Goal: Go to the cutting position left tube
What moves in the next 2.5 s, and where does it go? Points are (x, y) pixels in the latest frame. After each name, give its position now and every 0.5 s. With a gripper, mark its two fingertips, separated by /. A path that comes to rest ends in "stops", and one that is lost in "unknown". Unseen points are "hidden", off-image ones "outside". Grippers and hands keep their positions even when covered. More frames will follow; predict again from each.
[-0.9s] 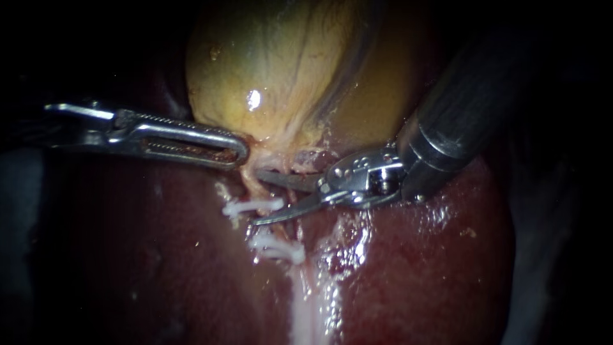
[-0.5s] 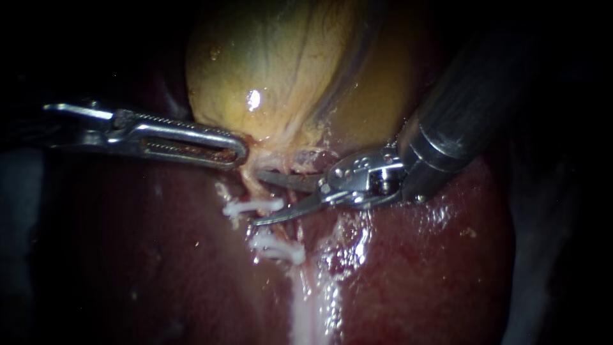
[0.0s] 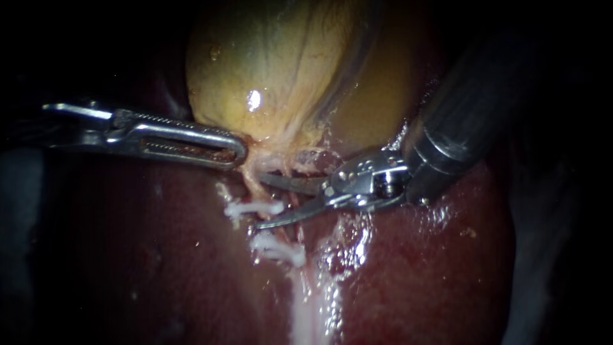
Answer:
right gripper: (260, 177)/(255, 227) (263, 186)/(260, 237) (265, 199)/(256, 246) (265, 209)/(252, 254) (258, 214)/(238, 260) (250, 215)/(223, 257)

